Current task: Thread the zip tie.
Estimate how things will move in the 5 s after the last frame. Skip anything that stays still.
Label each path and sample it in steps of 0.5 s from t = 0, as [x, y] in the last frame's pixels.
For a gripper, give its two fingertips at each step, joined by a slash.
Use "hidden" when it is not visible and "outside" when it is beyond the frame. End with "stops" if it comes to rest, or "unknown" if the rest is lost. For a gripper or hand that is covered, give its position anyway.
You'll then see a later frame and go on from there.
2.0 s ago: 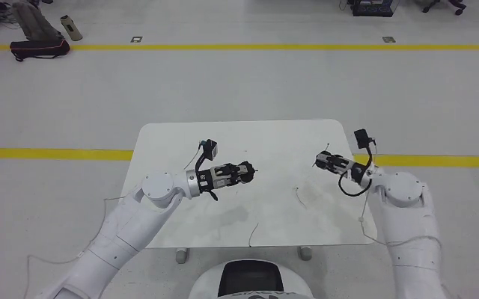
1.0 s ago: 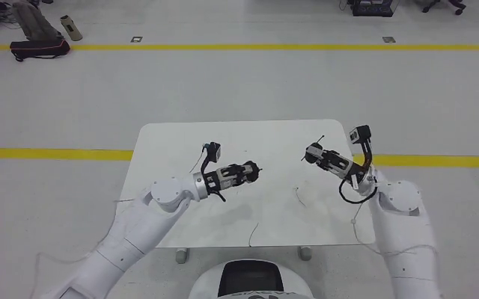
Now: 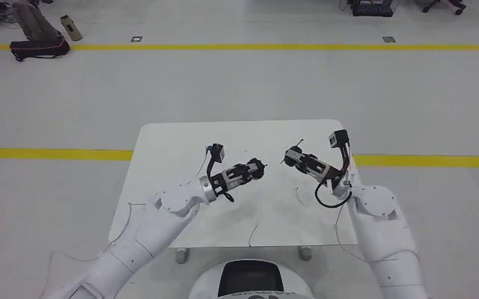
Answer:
black zip tie: [292, 152] [288, 154] [284, 157] [280, 159] [280, 160] [278, 164] [280, 163] [278, 164] [277, 164] [275, 165] [274, 167]
black zip tie: [256, 169] [256, 172] [256, 175] stops
robot's left gripper: [262, 164]/[262, 164] [262, 162]/[262, 162] [262, 174]/[262, 174] stops
robot's right gripper: [285, 151]/[285, 151] [283, 150]/[283, 151] [280, 154]/[280, 154] [274, 159]/[274, 159] [274, 160]/[274, 160] [272, 163]/[272, 163] [274, 163]/[274, 163] [272, 162]/[272, 162] [271, 163]/[271, 163] [270, 164]/[270, 164] [268, 166]/[268, 166]

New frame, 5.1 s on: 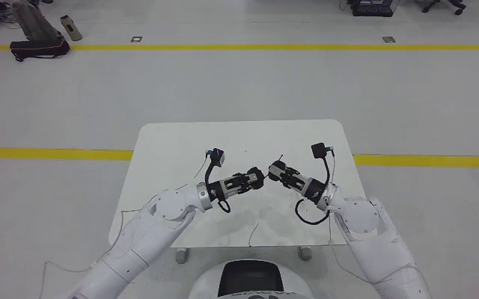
black zip tie: [273, 167] [275, 165] [273, 167] [274, 168] [275, 170] [270, 167] [267, 161] [264, 154] [264, 149] [266, 149] [270, 148]
black zip tie: [256, 179] [256, 179] [256, 178] [257, 178] [257, 177] [254, 174] [251, 170] [249, 166] [251, 166] [254, 166] [260, 167]
robot's left gripper: [262, 174]/[262, 174] [262, 174]/[262, 174] [262, 173]/[262, 173] [264, 175]/[264, 175] [263, 172]/[263, 172] [260, 169]/[260, 169] [253, 160]/[253, 159] [255, 160]/[255, 160] [254, 159]/[254, 159] [260, 161]/[260, 160] [265, 161]/[264, 161]
robot's right gripper: [268, 167]/[268, 167] [269, 164]/[269, 164] [269, 166]/[269, 166] [268, 167]/[268, 167] [268, 168]/[270, 168] [275, 172]/[282, 172] [305, 160]/[288, 177] [307, 158]/[283, 180] [316, 154]/[282, 181] [319, 149]/[278, 177] [319, 147]/[276, 176]

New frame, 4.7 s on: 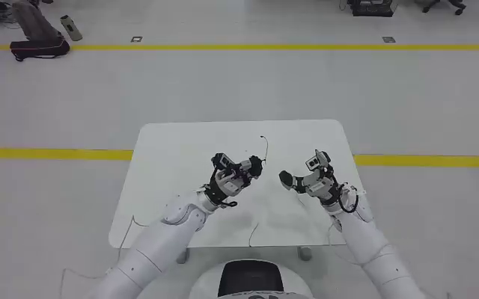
robot's right gripper: [319, 149]/[278, 177] [318, 147]/[274, 176] [313, 148]/[271, 175] [299, 150]/[268, 172] [286, 152]/[266, 167] [287, 154]/[268, 167] [283, 156]/[270, 165] [282, 156]/[270, 164] stops

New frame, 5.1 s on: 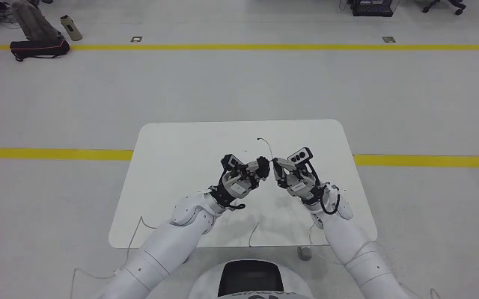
black zip tie: [269, 148] [268, 150] [269, 154] [270, 158] [274, 158] [278, 158] [282, 158] [284, 158] [282, 161] [276, 170] [272, 170]
robot's right gripper: [277, 158]/[273, 161] [276, 160]/[275, 160] [281, 158]/[280, 159] [284, 158]/[284, 158] [289, 156]/[288, 157] [292, 156]/[292, 156] [295, 154]/[295, 155] [298, 153]/[297, 154] [293, 160]/[292, 160] [278, 176]/[277, 176] [276, 179]/[276, 180]

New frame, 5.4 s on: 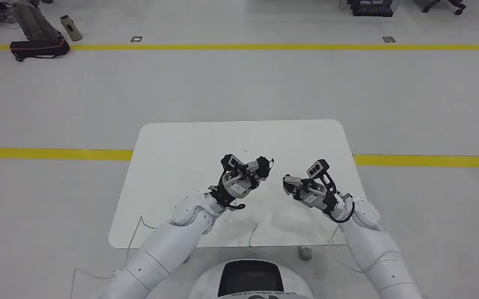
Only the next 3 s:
black zip tie: [269, 170] [269, 170] [272, 166] [264, 157] [259, 151] [256, 148] [254, 146]
black zip tie: [263, 166] [263, 166] [266, 163] [259, 155] [253, 149] [250, 147] [249, 145]
robot's left gripper: [268, 161]/[268, 160] [268, 161]/[268, 160] [270, 158]/[270, 157] [263, 149]/[263, 149] [255, 143]/[255, 143] [251, 139]/[250, 139] [251, 139]/[250, 139]
robot's right gripper: [283, 178]/[282, 178] [299, 166]/[285, 178] [336, 149]/[302, 170] [345, 145]/[309, 163] [358, 141]/[319, 156] stops

